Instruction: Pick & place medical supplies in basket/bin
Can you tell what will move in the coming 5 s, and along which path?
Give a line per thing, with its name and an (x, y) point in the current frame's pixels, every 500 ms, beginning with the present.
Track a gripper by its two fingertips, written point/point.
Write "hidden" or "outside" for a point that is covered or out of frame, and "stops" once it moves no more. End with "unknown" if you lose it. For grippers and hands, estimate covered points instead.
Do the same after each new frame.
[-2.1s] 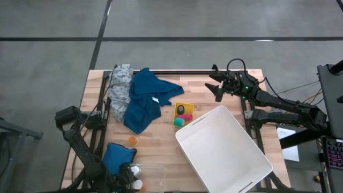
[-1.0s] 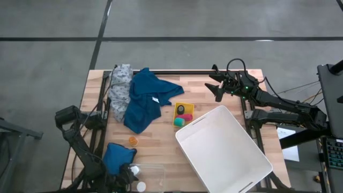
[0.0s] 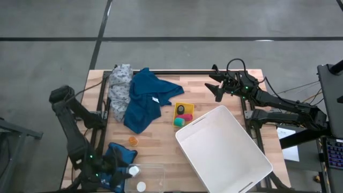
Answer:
orange pill bottle with white cap: (133, 141) (133, 141) (133, 141) (133, 141) (133, 141) (133, 141) (133, 141) (134, 141) (141, 138) (159, 130) (160, 127)
robot's left gripper: (130, 166)/(132, 176) (123, 154)/(131, 161) (129, 137)/(139, 141) (124, 140)/(134, 143) (125, 137)/(136, 139) (128, 139)/(138, 140) (128, 139)/(137, 141) (130, 140)/(137, 141) (138, 138)/(144, 140) (156, 128)/(159, 132) (156, 126)/(159, 130)

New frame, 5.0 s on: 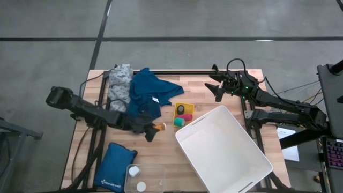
orange pill bottle with white cap: (160, 127) (157, 128) (159, 130) (160, 132) (160, 134) stops
robot's left gripper: (156, 126)/(159, 130) (154, 127)/(157, 131) (156, 130)/(159, 133) (156, 133)/(159, 136) (156, 134)/(160, 139) (158, 128)/(164, 133) (159, 121)/(166, 128) (164, 127)/(170, 135) stops

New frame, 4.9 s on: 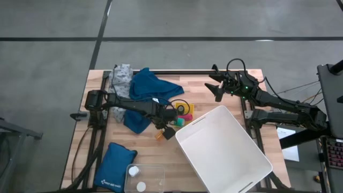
orange pill bottle with white cap: (160, 135) (160, 135) (160, 135) (160, 135) (159, 141) (158, 144) stops
robot's left gripper: (162, 127)/(168, 134) (162, 128)/(168, 135) (163, 127)/(169, 134) (164, 128)/(169, 134) (164, 129)/(168, 134) (163, 132)/(167, 135) (153, 129)/(158, 134) (150, 137)/(157, 144) (149, 137)/(155, 146) (151, 139)/(155, 148) (151, 139)/(156, 148)

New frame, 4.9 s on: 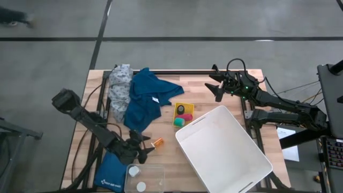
orange pill bottle with white cap: (141, 187) (141, 187) (141, 185) (150, 186) (163, 188) stops
white medicine bottle with blue label: (135, 171) (135, 171) (134, 171) (139, 178) (146, 187) stops
clear plastic bin: (145, 179) (145, 179) (144, 179) (145, 181) (147, 185) stops
robot's left gripper: (151, 138)/(155, 148) (153, 141)/(157, 151) (152, 140)/(157, 150) (150, 140)/(155, 150) (151, 140)/(155, 149) (152, 138)/(156, 147) (156, 142)/(160, 152) (154, 134)/(157, 145) stops

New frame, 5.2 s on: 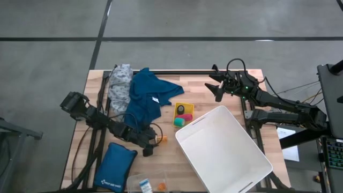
orange pill bottle with white cap: (161, 139) (161, 140) (157, 139) (152, 138) (147, 142) (142, 163) (141, 164) (141, 167) (139, 174) stops
robot's left gripper: (157, 135)/(159, 146) (158, 136)/(159, 145) (159, 136)/(160, 144) (149, 130)/(151, 138) (143, 139)/(146, 147) (131, 162)/(134, 170) (132, 165)/(137, 172) (131, 169)/(138, 175) (127, 179)/(135, 184) (128, 180)/(135, 186) (130, 179)/(137, 185)

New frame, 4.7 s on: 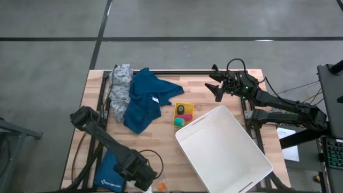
orange pill bottle with white cap: (137, 180) (139, 174) (142, 168) stops
white medicine bottle with blue label: (147, 187) (148, 185) (149, 178) stops
clear plastic bin: (147, 185) (147, 181) (149, 176) stops
robot's left gripper: (129, 180)/(136, 185) (135, 174)/(142, 179) (139, 166)/(146, 172) (135, 166)/(145, 173) (143, 146)/(151, 153) (147, 118)/(155, 125) (146, 101)/(156, 105) (146, 96)/(156, 100) (143, 89)/(153, 93) (139, 85)/(152, 89) (138, 85)/(151, 89)

